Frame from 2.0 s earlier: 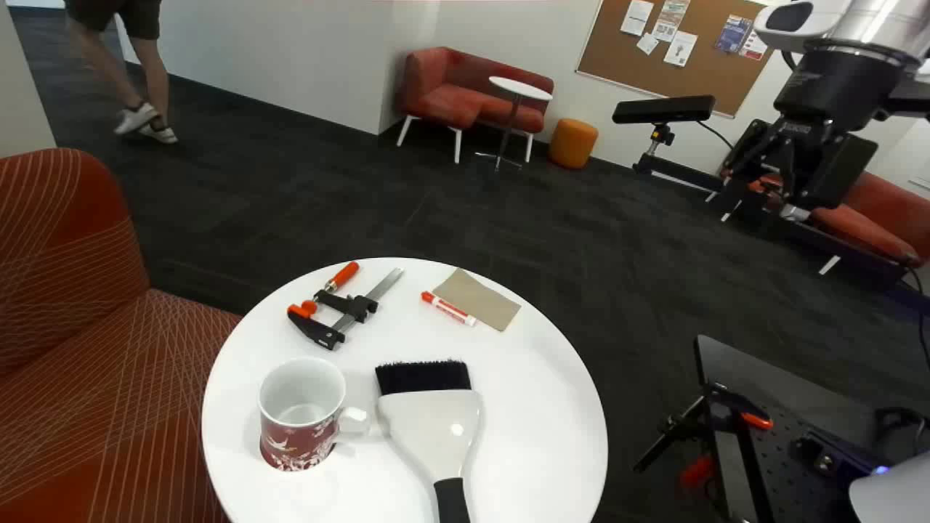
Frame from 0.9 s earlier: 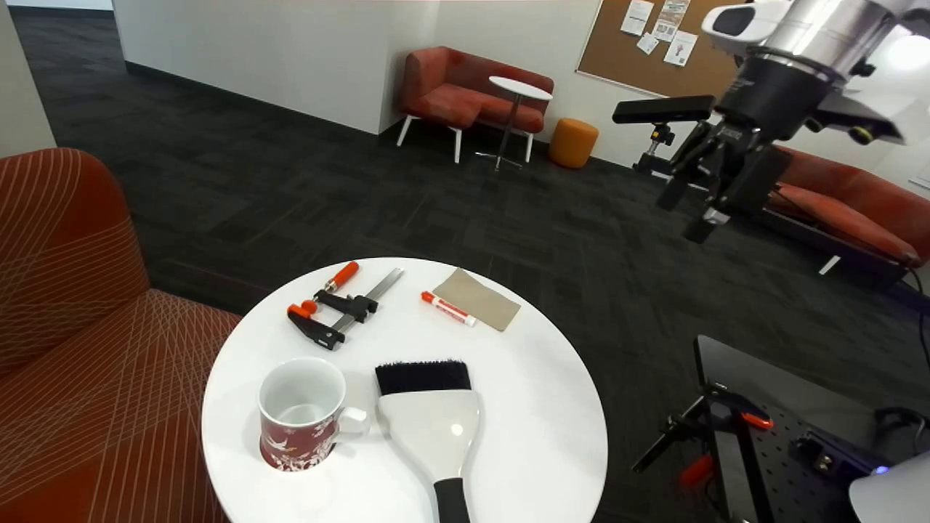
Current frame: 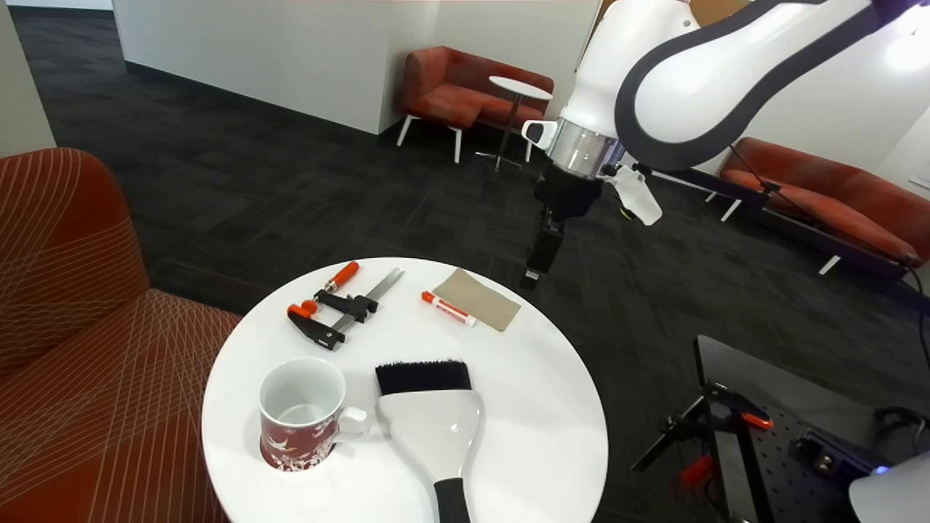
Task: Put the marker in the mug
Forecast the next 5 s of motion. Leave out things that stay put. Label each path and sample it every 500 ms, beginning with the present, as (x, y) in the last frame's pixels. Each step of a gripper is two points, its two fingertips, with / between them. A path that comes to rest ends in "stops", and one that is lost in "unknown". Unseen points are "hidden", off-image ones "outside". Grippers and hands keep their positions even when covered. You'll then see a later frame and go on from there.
red and white marker: (449, 308) (449, 308) (449, 308) (449, 308) (449, 308) (449, 308) (449, 308) (448, 309) (450, 296) (455, 282) (459, 279)
gripper: (530, 258)/(525, 287) (525, 260)/(520, 288) (491, 267)/(482, 294) (470, 270)/(457, 294) (460, 280)/(444, 303) (453, 287)/(435, 309) (447, 293)/(431, 311) (440, 304)/(435, 310) (439, 296)/(435, 300) (450, 267)/(447, 272) (451, 267)/(448, 273)

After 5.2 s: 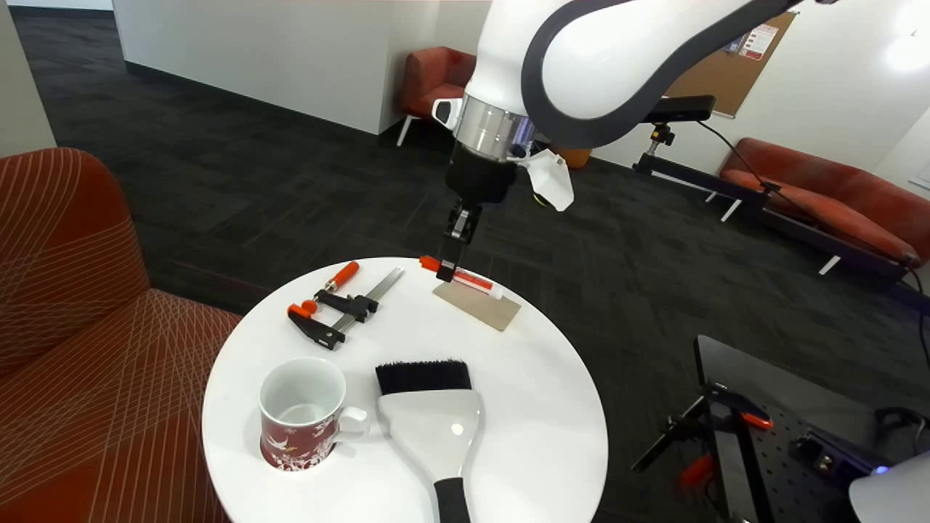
red and white marker: (461, 278) (459, 272) (462, 273) (450, 283) (411, 292) (372, 295) (333, 296) (322, 310) (312, 323) (300, 341) (288, 362)
gripper: (446, 271)/(443, 278) (442, 265)/(440, 273) (445, 266)/(443, 274) (432, 275)/(432, 284) (393, 288)/(396, 296) (349, 289)/(354, 298) (318, 295)/(325, 304) (311, 298)/(319, 308) (288, 316)/(298, 326) (293, 339)/(306, 348) (272, 359)/(285, 367)

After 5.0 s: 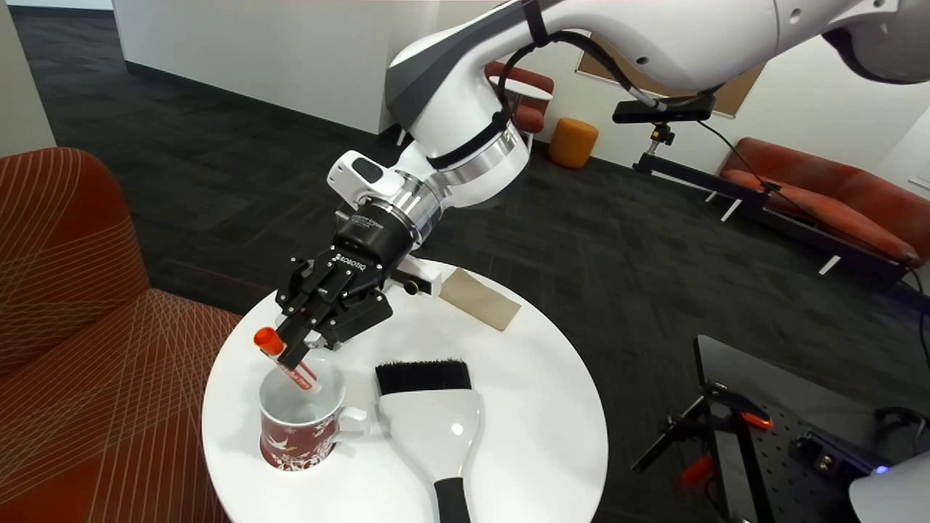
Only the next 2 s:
red and white marker: (288, 362) (278, 364) (284, 380) (290, 396) (295, 408)
gripper: (272, 359)/(285, 367) (261, 361)/(274, 369) (277, 386)/(289, 394) (256, 363)/(300, 392) (241, 303)/(304, 345)

